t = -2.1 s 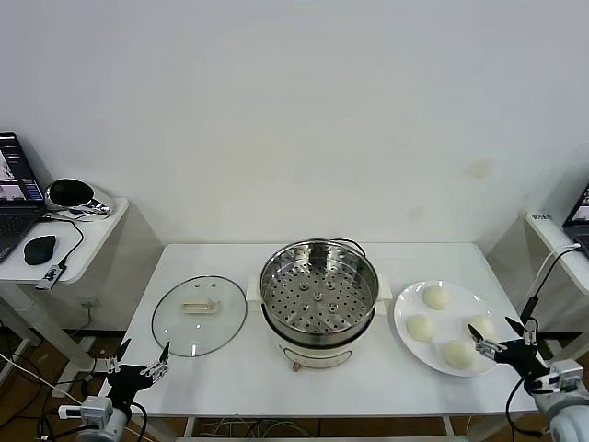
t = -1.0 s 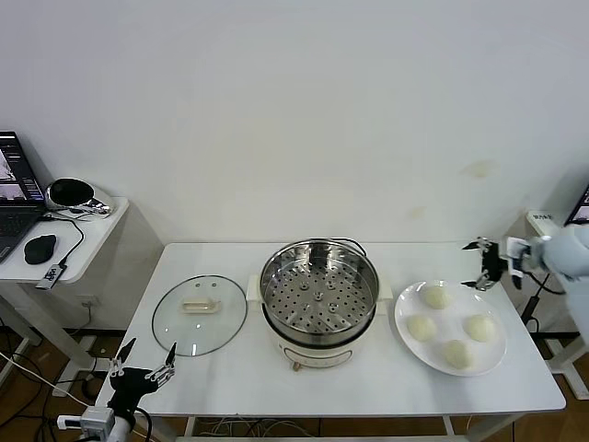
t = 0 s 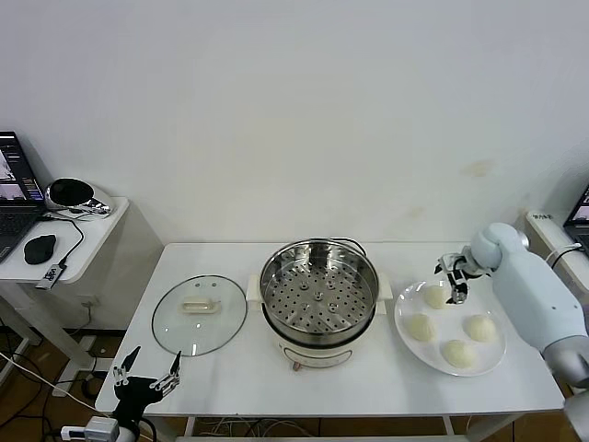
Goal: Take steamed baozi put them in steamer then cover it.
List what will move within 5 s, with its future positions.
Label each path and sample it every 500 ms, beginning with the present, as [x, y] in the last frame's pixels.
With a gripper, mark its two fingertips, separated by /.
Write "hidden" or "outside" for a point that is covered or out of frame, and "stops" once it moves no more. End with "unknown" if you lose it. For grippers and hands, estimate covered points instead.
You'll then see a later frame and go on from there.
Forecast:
white baozi: [436, 296] [436, 296] [436, 296] [440, 284] [433, 264] [383, 226] [327, 229] [309, 248] [310, 262] [313, 267] [313, 268]
robot's right gripper: [435, 264]/[445, 293] [435, 269]/[445, 297] [436, 273]/[443, 297] [441, 264]/[447, 285] [422, 223]/[428, 245] [346, 198]/[362, 218] [305, 219]/[328, 231] [297, 239]/[320, 248] [301, 251]/[323, 258] [296, 247]/[327, 259] [307, 216]/[336, 238]

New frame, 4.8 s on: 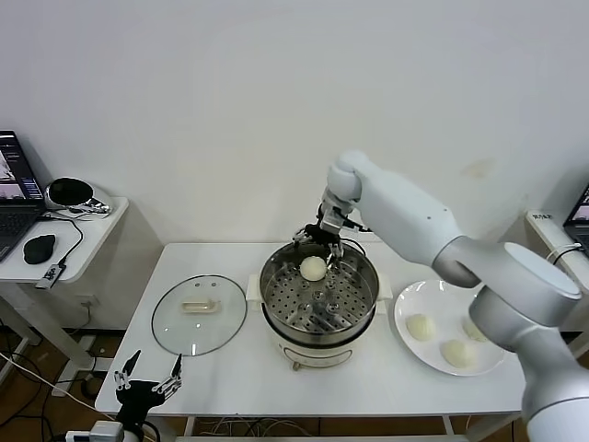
white baozi: [420, 327] [420, 327] [420, 327] [420, 327] [420, 327] [420, 327] [420, 327] [419, 325] [424, 313] [411, 271] [353, 244]
robot's left gripper: [138, 330]/[179, 334] [144, 329]/[184, 334] [147, 330]/[188, 336] [148, 333]/[188, 338] [150, 334]/[190, 339] [150, 336]/[190, 342] [151, 338]/[190, 343] [151, 337]/[190, 342] [150, 335]/[189, 340] [138, 331]/[178, 337] [125, 325]/[168, 330]
robot's right gripper: [296, 234]/[326, 250] [345, 205]/[367, 235] [408, 223]/[419, 257] [415, 263]/[425, 295] [415, 285]/[425, 317] [417, 296]/[426, 327] [417, 299]/[426, 330] [418, 302]/[425, 326] [424, 289]/[430, 311] [404, 235]/[411, 257] [329, 226]/[335, 249]

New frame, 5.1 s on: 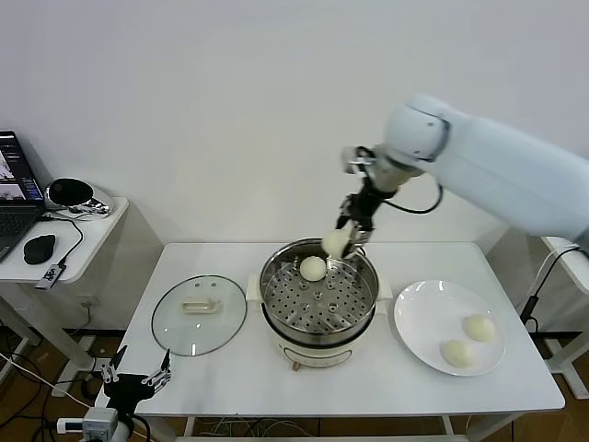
white baozi: [337, 243] [287, 272] [285, 289] stops
white baozi: [457, 353] [457, 353] [457, 353] [457, 353] [457, 353] [457, 353] [457, 353] [457, 353] [457, 353] [457, 353] [451, 333]
robot's left gripper: [124, 325]/[167, 329] [125, 324]/[169, 327] [126, 322]/[169, 325] [129, 322]/[172, 324] [134, 321]/[177, 324] [137, 323]/[179, 327] [142, 329]/[184, 334] [148, 334]/[189, 340] [150, 338]/[191, 344] [151, 340]/[191, 346] [155, 340]/[195, 346]
robot's right gripper: [316, 231]/[321, 254] [283, 260]/[288, 282] [285, 272]/[289, 293] [286, 270]/[289, 294] [292, 257]/[297, 288] [362, 234]/[369, 267] [439, 276]/[450, 311] [460, 313]/[474, 348] [459, 322]/[473, 357] [456, 324]/[470, 358] [459, 331]/[468, 354]

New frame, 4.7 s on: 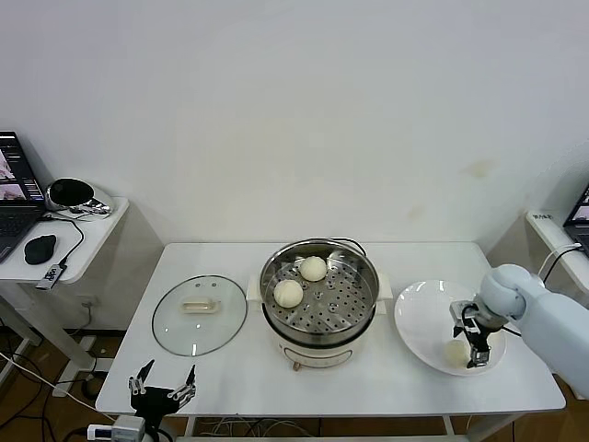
white baozi: [457, 353] [446, 320] [434, 288] [387, 252] [333, 257] [316, 287] [317, 309] [317, 317] stops
robot's left gripper: [151, 340]/[192, 346] [159, 339]/[199, 346] [160, 333]/[200, 339] [153, 332]/[194, 337] [146, 328]/[188, 332] [144, 325]/[187, 329] [143, 324]/[186, 328] [146, 325]/[188, 328] [147, 322]/[189, 326] [158, 323]/[199, 328] [157, 331]/[198, 336]
robot's right gripper: [458, 329]/[469, 357] [461, 326]/[469, 346] [440, 271]/[447, 290] [362, 217]/[378, 233] [310, 249]/[333, 256] [304, 286]/[326, 285] [307, 306]/[329, 302] [305, 311]/[330, 306] [308, 280]/[346, 286] [399, 234]/[421, 266] [463, 258]/[475, 291]

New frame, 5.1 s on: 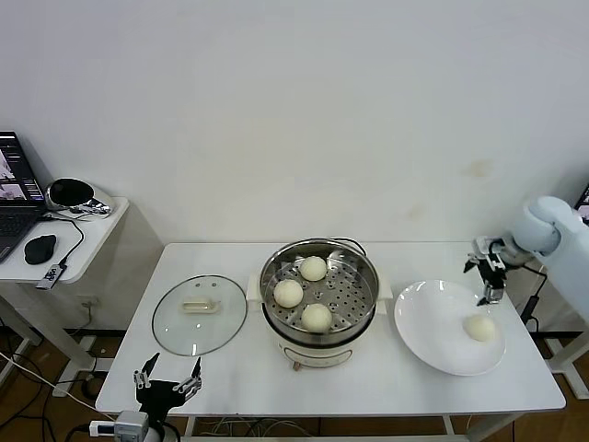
white baozi: [479, 327] [479, 327] [479, 327] [479, 327] [481, 325] [466, 299] [413, 268] [365, 267] [338, 279] [341, 282] [342, 283]
robot's left gripper: [156, 333]/[198, 338] [157, 337]/[198, 343] [157, 338]/[197, 343] [158, 341]/[197, 345] [160, 341]/[200, 346] [160, 338]/[200, 343] [152, 329]/[193, 334] [146, 321]/[188, 325] stops
robot's right gripper: [469, 265]/[481, 297] [476, 292]/[488, 324] [473, 300]/[485, 330] [473, 300]/[484, 331] [480, 303]/[488, 327] [469, 277]/[476, 301] [401, 241]/[408, 265] [352, 248]/[359, 271] [335, 260]/[341, 282] [339, 263]/[345, 284] [344, 251]/[352, 281]

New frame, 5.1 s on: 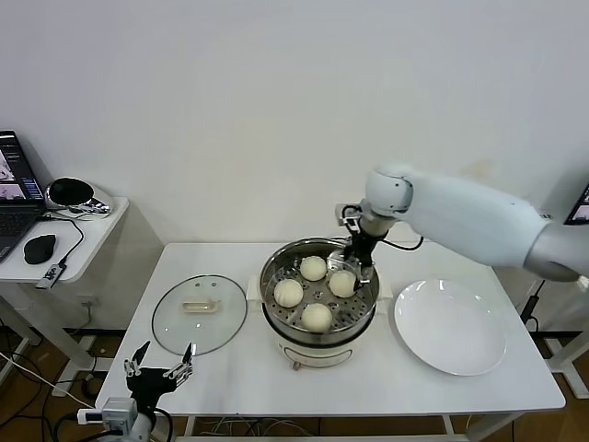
robot's left gripper: [146, 321]/[188, 324] [156, 320]/[196, 323] [162, 320]/[202, 324] [159, 309]/[198, 315] [160, 282]/[192, 300] [193, 278]/[202, 299] [189, 273]/[194, 294] [189, 269]/[193, 291] [190, 263]/[194, 285] [190, 254]/[196, 276] [188, 249]/[195, 271]
robot's right gripper: [346, 248]/[354, 279] [362, 206]/[357, 239] [414, 176]/[387, 200] [466, 244]/[432, 249] [503, 281]/[466, 277] [512, 291]/[473, 287] [513, 296]/[474, 291] [507, 302]/[469, 298] [504, 305]/[466, 301] [501, 308]/[464, 303] [503, 311]/[465, 306]

